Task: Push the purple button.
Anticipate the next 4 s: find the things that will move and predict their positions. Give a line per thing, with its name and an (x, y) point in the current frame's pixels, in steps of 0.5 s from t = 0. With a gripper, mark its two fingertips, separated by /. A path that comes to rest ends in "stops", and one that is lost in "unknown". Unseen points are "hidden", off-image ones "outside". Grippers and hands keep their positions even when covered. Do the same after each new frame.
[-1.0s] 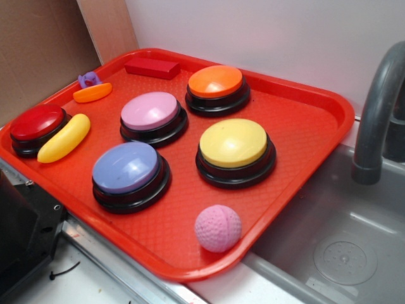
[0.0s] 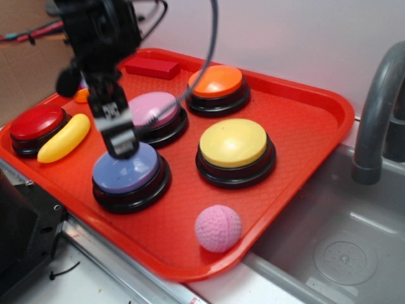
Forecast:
pink ball: (218, 229) (218, 229) (218, 229) (220, 223) (221, 217) (223, 221) (222, 224) stops
robot's right gripper: (115, 111)/(126, 142) (119, 160)/(131, 192) (115, 160)/(128, 192) (106, 162)/(123, 193) (122, 161)/(140, 191) (108, 135)/(126, 164) (102, 123)/(121, 151) (101, 108)/(120, 135) (91, 95)/(111, 120)

